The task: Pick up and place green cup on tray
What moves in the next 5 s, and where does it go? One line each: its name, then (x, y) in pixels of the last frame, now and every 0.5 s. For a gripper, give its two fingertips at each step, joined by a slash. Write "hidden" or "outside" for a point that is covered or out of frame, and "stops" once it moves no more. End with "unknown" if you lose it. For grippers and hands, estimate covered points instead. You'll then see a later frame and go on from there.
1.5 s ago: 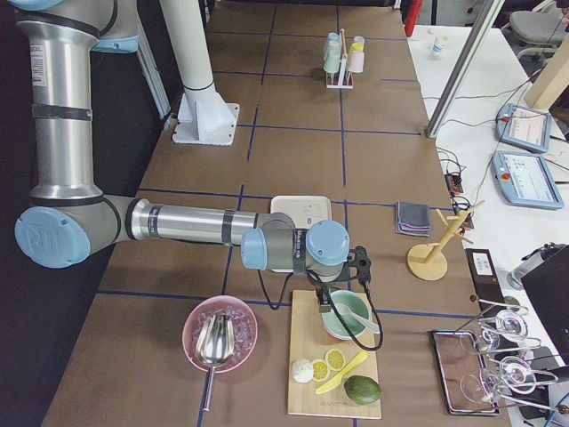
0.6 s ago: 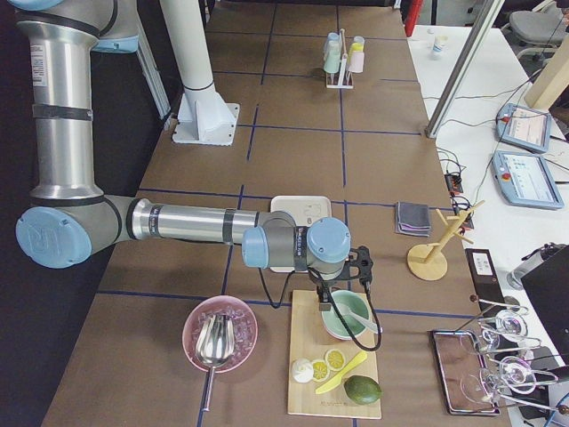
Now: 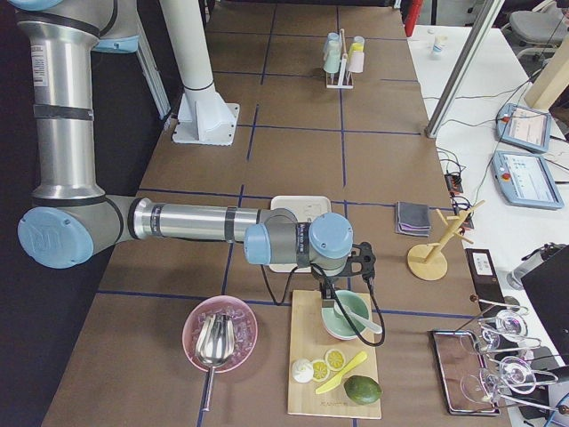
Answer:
robot's right gripper: (324, 266)/(326, 298) (326, 264)/(328, 296) (323, 253)/(324, 283) (317, 247)/(317, 275) (308, 247)/(308, 273) (305, 252)/(304, 277) (301, 255)/(300, 279) (299, 260)/(298, 280) (297, 263)/(296, 282) (296, 269)/(296, 279) (297, 271)/(296, 273)

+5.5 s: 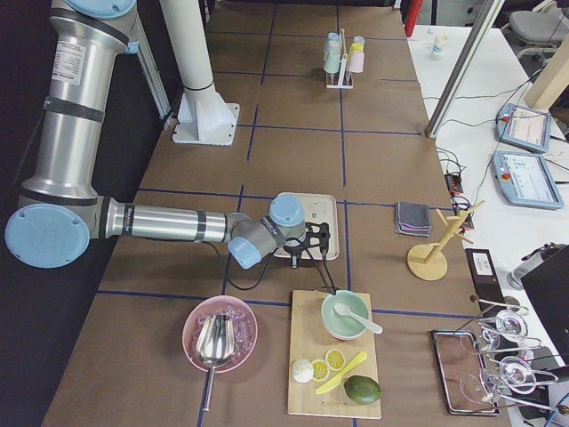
cream rectangular tray: (307, 226) (318, 196) (329, 167) (330, 144) (318, 128) (306, 123) (303, 124) stops
robot's right gripper: (299, 257)/(299, 258) (308, 239)/(308, 240) (325, 204)/(325, 206) (323, 169)/(323, 170) (311, 153)/(311, 154) (299, 147)/(299, 148) (295, 146)/(295, 147) (296, 138)/(295, 151) (303, 131)/(300, 151) (316, 133)/(312, 154) (330, 149)/(326, 171)

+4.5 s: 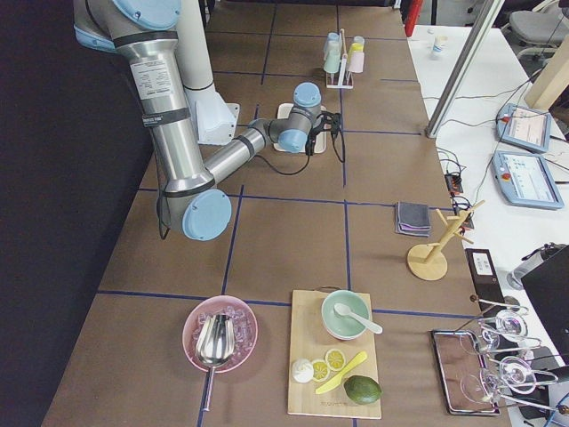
robot's left gripper: outside outside outside outside outside/(325, 4) (332, 5)/(318, 15) (335, 14)/(321, 15) (333, 35)/(321, 30) (329, 53)/(318, 45) (330, 60)/(319, 50) (331, 62)/(320, 52)
robot's right gripper: (316, 133)/(312, 153) (330, 149)/(326, 171) (329, 178)/(328, 201) (326, 200)/(328, 224) (323, 209)/(325, 233) (320, 221)/(324, 245) (317, 225)/(321, 249) stops

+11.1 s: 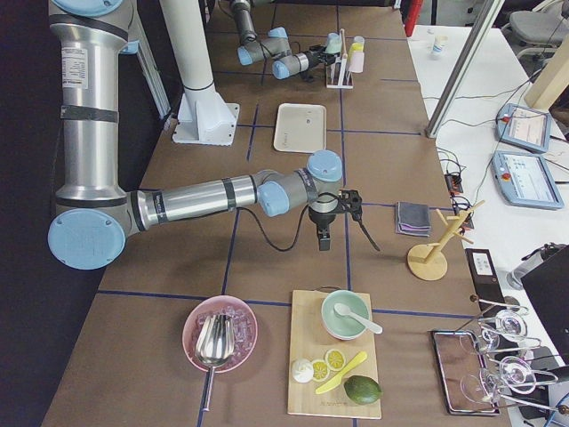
light green cup: (333, 49) (334, 34) (335, 21) (334, 23) (330, 34) (328, 48) (327, 62) (323, 75) (319, 84) (316, 94) (313, 102)
robot's left gripper: (339, 53)/(331, 47) (341, 42)/(333, 37) (343, 24)/(334, 21) (343, 16)/(333, 21) (337, 27)/(327, 39) (334, 39)/(324, 53) (333, 61)/(324, 73) (329, 75)/(320, 84) (327, 84)/(317, 91) (323, 95)/(313, 101) (320, 103)/(310, 109)

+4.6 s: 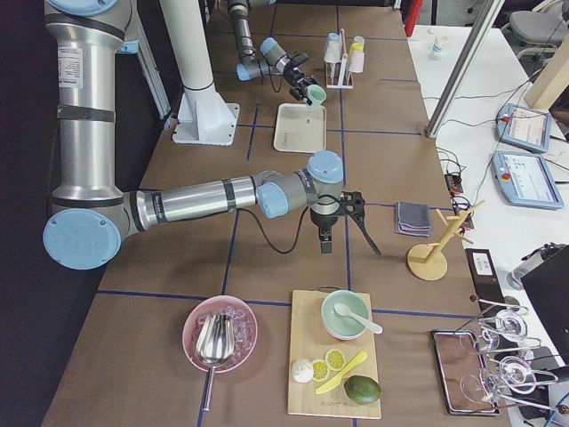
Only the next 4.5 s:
light green cup: (315, 96) (312, 104) (309, 108) (308, 112) (308, 116) (308, 119) stops
robot's left gripper: (322, 98)/(312, 104) (319, 105)/(310, 111) (316, 110)/(306, 116) (315, 113)/(305, 119) (314, 115)/(304, 121) (315, 114)/(303, 122) (315, 112)/(301, 121) (316, 100)/(301, 110) (334, 69)/(319, 81) (356, 44)/(344, 56)

